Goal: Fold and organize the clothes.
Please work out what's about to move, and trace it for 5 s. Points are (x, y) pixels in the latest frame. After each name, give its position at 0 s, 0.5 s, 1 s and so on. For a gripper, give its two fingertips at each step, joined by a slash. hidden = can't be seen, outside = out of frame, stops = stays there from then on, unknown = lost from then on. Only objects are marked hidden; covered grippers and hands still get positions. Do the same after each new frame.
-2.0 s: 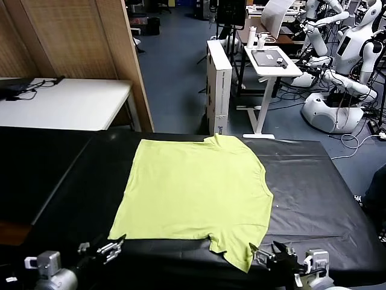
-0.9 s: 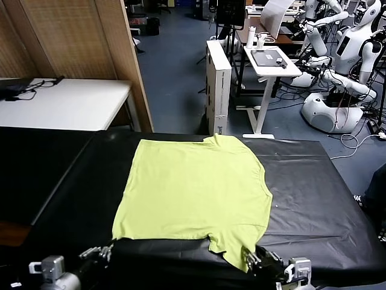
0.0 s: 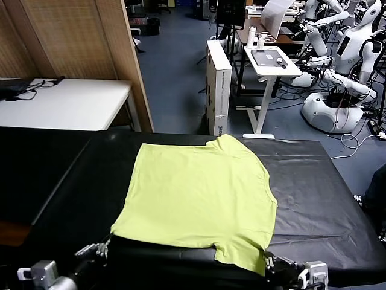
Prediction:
lime green t-shirt: (200, 198) (199, 189) (198, 179) (198, 177) (198, 175) (198, 175) (198, 176) (198, 176) (198, 176) (197, 187) (193, 196)
robot's left gripper: (115, 230)/(117, 230) (116, 203)/(118, 202) (124, 189)/(126, 189) (126, 182)/(128, 182) (127, 183)/(130, 182) (113, 195)/(134, 191) (118, 206)/(139, 203) (122, 204)/(138, 202) (127, 203)/(129, 203) (115, 210)/(117, 210) (108, 221)/(115, 221)
robot's right gripper: (253, 224)/(251, 224) (251, 190)/(249, 190) (246, 177)/(244, 178) (250, 174)/(248, 174) (255, 177)/(244, 178) (274, 188)/(252, 192) (277, 197)/(255, 202) (271, 201)/(256, 204) (267, 211)/(265, 211) (265, 229)/(263, 229) (270, 231)/(256, 235)

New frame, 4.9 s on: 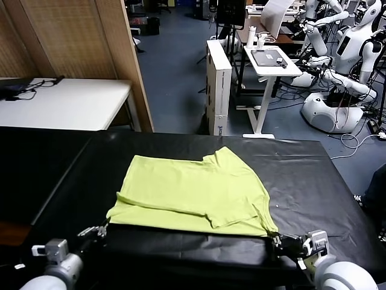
robot's left gripper: (111, 219)/(113, 219) (96, 226)/(120, 225) (101, 197)/(124, 197) (105, 165)/(126, 164) (119, 156)/(138, 155) (125, 155)/(143, 154) (127, 155)/(144, 154) (139, 154)/(141, 154) (140, 152)/(141, 152) (136, 149)/(138, 149) (128, 165)/(130, 165)
robot's right gripper: (267, 232)/(259, 234) (275, 217)/(251, 224) (266, 170)/(245, 175) (256, 155)/(237, 158) (253, 152)/(235, 155) (248, 156)/(229, 159) (245, 156)/(227, 160) (235, 157)/(233, 157) (235, 148)/(233, 149) (243, 149)/(241, 150) (255, 167)/(253, 168)

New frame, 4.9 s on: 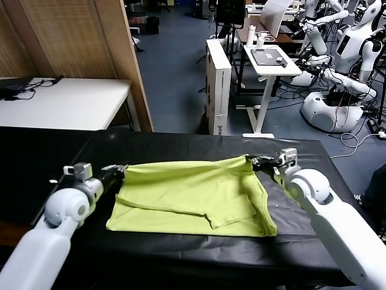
lime green t-shirt: (192, 198) (192, 207) (192, 209) (192, 211) (192, 211) (192, 211) (192, 211) (193, 210) stops
robot's left gripper: (129, 162)/(131, 162) (125, 183)/(127, 183) (122, 201)/(124, 201) (110, 201)/(133, 203) (113, 190)/(135, 189) (113, 187)/(134, 185) (125, 187)/(129, 186) (122, 186)/(124, 186) (114, 187)/(129, 185) (105, 196)/(124, 193) (108, 202)/(127, 199)
robot's right gripper: (252, 163)/(250, 164) (256, 191)/(255, 192) (254, 210)/(252, 211) (265, 197)/(245, 206) (268, 177)/(247, 180) (270, 180)/(249, 182) (259, 186)/(254, 186) (261, 184)/(259, 184) (268, 175)/(248, 176) (285, 167)/(263, 169) (290, 168)/(267, 170)

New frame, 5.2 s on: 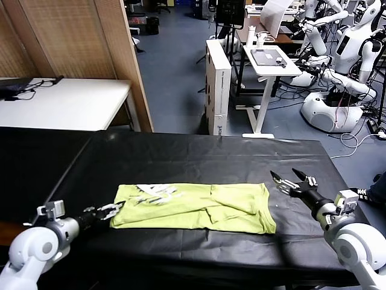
lime green t-shirt: (193, 207) (193, 207) (194, 207) (185, 207) (161, 207) (170, 207) (184, 207) (191, 207) stops
robot's left gripper: (109, 204)/(128, 200) (116, 209)/(134, 205) (124, 209)/(135, 206) (127, 207)/(129, 206) (96, 200)/(99, 200) (115, 196)/(117, 196) (176, 198)/(178, 198) (206, 202)/(208, 202) (214, 198)/(216, 199) (215, 201)/(221, 202) (204, 198)/(224, 201)
robot's right gripper: (292, 167)/(269, 170) (293, 167)/(270, 169) (291, 169)/(268, 171) (291, 172)/(267, 174) (291, 175)/(268, 176) (297, 181)/(273, 182) (310, 195)/(285, 195) (316, 199)/(290, 199) (316, 199)/(290, 199) (308, 197)/(282, 199) (276, 191)/(253, 199)

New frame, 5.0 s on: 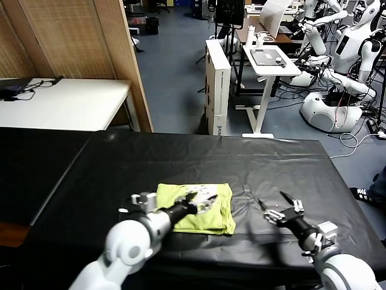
lime green t-shirt: (193, 208) (193, 208) (193, 208) (193, 208) (193, 208) (190, 208) (185, 206) (163, 201) (156, 200) (149, 199) (160, 204)
robot's left gripper: (202, 196)/(222, 199) (153, 180)/(174, 181) (143, 187)/(164, 188) (144, 192)/(164, 190) (150, 200)/(170, 197) (153, 204)/(171, 200) (161, 199)/(164, 198) (118, 183)/(121, 183) (85, 159)/(89, 159) (159, 190)/(162, 190) (182, 194)/(188, 194)
robot's right gripper: (273, 192)/(250, 200) (239, 200)/(219, 215) (242, 205)/(222, 221) (249, 191)/(228, 202) (261, 180)/(238, 190) (262, 180)/(239, 190) (264, 181)/(241, 191) (266, 182)/(243, 190) (262, 185)/(240, 193) (260, 192)/(238, 200) (247, 198)/(226, 206)

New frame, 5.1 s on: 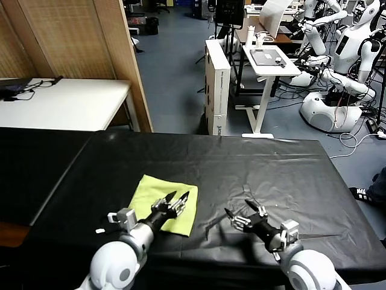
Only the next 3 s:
lime green t-shirt: (163, 205) (163, 205) (176, 204) (196, 203) (214, 201) stops
robot's left gripper: (179, 194)/(191, 194) (154, 183)/(176, 185) (145, 185)/(167, 186) (131, 181)/(153, 181) (126, 180)/(149, 178) (123, 176)/(145, 175) (116, 180)/(139, 180)
robot's right gripper: (244, 199)/(223, 208) (211, 203)/(192, 208) (194, 202)/(184, 205) (224, 199)/(222, 199) (248, 196)/(245, 197) (266, 185)/(244, 192) (280, 178)/(255, 186)

